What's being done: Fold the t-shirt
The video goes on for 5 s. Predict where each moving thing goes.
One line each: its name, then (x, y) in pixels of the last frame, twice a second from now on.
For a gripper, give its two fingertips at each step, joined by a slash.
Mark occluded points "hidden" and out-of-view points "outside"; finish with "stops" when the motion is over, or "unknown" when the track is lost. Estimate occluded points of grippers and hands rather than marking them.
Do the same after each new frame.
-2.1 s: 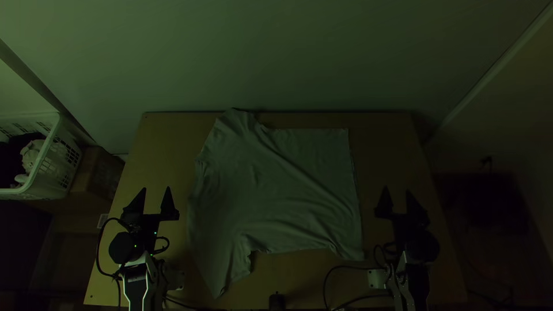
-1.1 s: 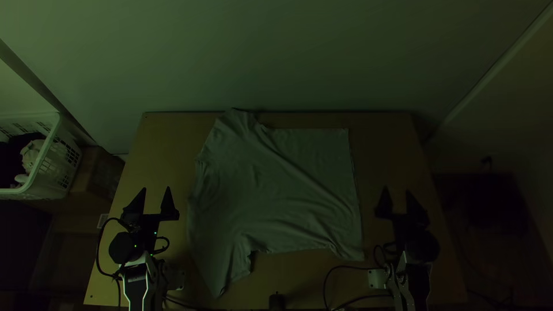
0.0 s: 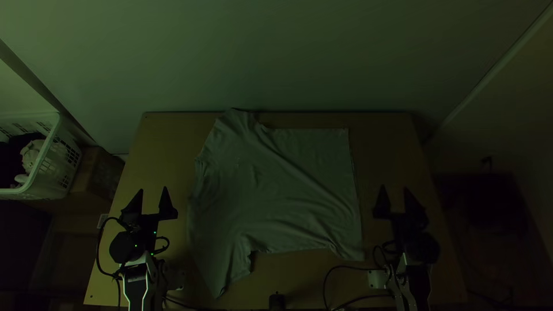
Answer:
robot's left gripper: (143, 189)/(169, 187) (131, 171)/(160, 169) (126, 123)/(156, 122) (146, 95)/(174, 95) (179, 100)/(203, 101) (197, 109)/(217, 110) (205, 116)/(223, 116) (209, 123)/(227, 123) (209, 121)/(228, 121) (209, 110)/(228, 111) (208, 111)/(227, 111)
robot's right gripper: (381, 184)/(405, 186) (393, 163)/(424, 164) (396, 120)/(428, 120) (379, 95)/(410, 94) (362, 98)/(389, 99) (354, 102)/(378, 104) (350, 107)/(373, 110) (346, 113)/(369, 117) (340, 122)/(361, 125) (336, 124)/(356, 127) (334, 127)/(354, 130)

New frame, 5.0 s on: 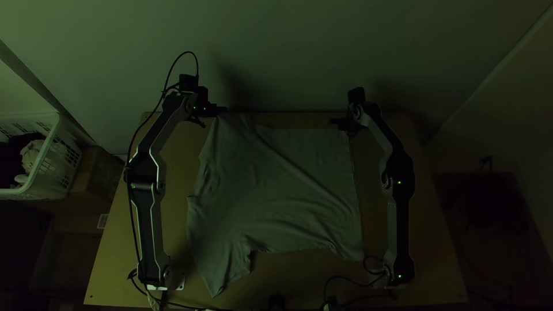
light grey t-shirt: (268, 194) (268, 193) (268, 194) (268, 198) (268, 203) (269, 207) stops
robot's left gripper: (208, 111)/(227, 111) (204, 115)/(223, 115) (201, 126)/(219, 126) (198, 132)/(215, 132) (204, 144)/(204, 144) (203, 163)/(203, 163) (203, 177)/(203, 177) (194, 183)/(214, 184) (184, 193)/(206, 194) (178, 233)/(202, 233) (178, 254)/(203, 257)
robot's right gripper: (334, 127)/(354, 130) (340, 124)/(360, 126) (341, 122)/(361, 124) (343, 125)/(364, 127) (345, 138)/(367, 139) (346, 159)/(369, 159) (347, 171)/(369, 171) (353, 172)/(376, 174) (369, 159)/(395, 164) (362, 166)/(388, 168) (362, 173)/(388, 176)

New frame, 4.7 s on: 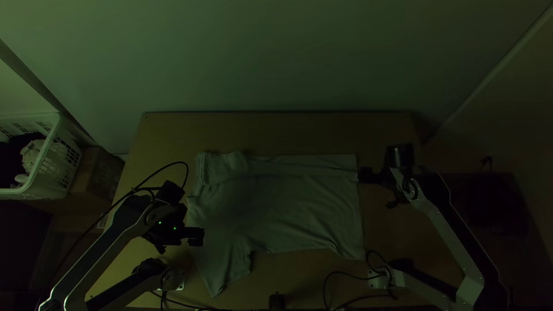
light grey t-shirt: (269, 210) (269, 210) (269, 210) (270, 209) (271, 208) (271, 207) (271, 206) (271, 203) (272, 195) (272, 186) (271, 180)
robot's left gripper: (178, 243)/(203, 244) (180, 257)/(205, 260) (183, 258)/(208, 266) (191, 252)/(214, 260) (189, 236)/(213, 241) (187, 234)/(211, 238) (187, 232)/(211, 236) (184, 226)/(208, 228) (178, 213)/(202, 215) (179, 189)/(203, 191) (182, 176)/(204, 178)
robot's right gripper: (362, 171)/(389, 174) (361, 173)/(387, 176) (356, 185)/(380, 190) (357, 214)/(381, 217) (354, 248)/(379, 243) (351, 258)/(374, 252) (347, 260)/(369, 252) (350, 256)/(372, 248) (350, 233)/(372, 227) (347, 206)/(370, 201) (344, 184)/(365, 180)

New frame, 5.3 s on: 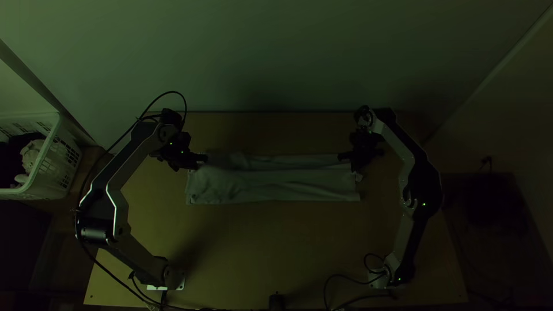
light grey t-shirt: (271, 178) (271, 177) (271, 177) (271, 177) (271, 177) (271, 177) (272, 177) (274, 177) (232, 179) (201, 176) (206, 174)
robot's left gripper: (184, 168)/(206, 169) (190, 159)/(211, 160) (185, 160)/(201, 158) (178, 175)/(190, 172) (184, 179)/(193, 174) (191, 178)/(199, 173) (211, 174)/(224, 173) (212, 175)/(229, 176) (167, 177)/(186, 174) (121, 174)/(144, 170) (153, 149)/(178, 152)
robot's right gripper: (342, 172)/(363, 169) (343, 159)/(364, 157) (353, 142)/(374, 143) (364, 135)/(388, 137) (358, 148)/(383, 149) (356, 149)/(381, 151) (356, 149)/(382, 150) (358, 148)/(383, 150) (360, 147)/(384, 149) (365, 148)/(389, 149) (369, 152)/(392, 155)

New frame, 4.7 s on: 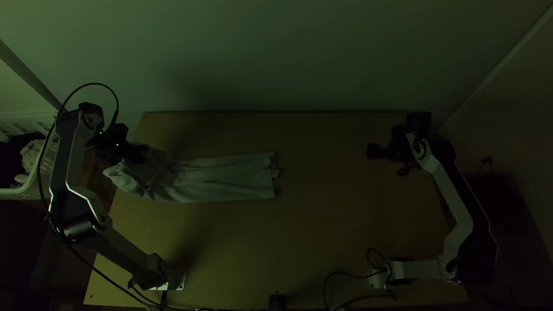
light grey t-shirt: (195, 175) (213, 173) (225, 175) (237, 177) stops
robot's left gripper: (130, 163)/(153, 161) (172, 146)/(196, 151) (219, 153)/(242, 161) (263, 170)/(285, 176) (245, 151)/(267, 154) (190, 119)/(214, 119) (136, 124)/(164, 124) (126, 148)/(158, 152) (127, 176)/(160, 179) (147, 185)/(175, 187) (151, 186)/(178, 188)
robot's right gripper: (365, 151)/(388, 152) (373, 153)/(397, 155) (377, 159)/(401, 162) (376, 165)/(399, 168) (378, 157)/(401, 160) (395, 119)/(422, 121) (423, 102)/(459, 102) (422, 138)/(461, 137) (416, 170)/(456, 170) (398, 180)/(431, 181) (397, 187)/(425, 192)

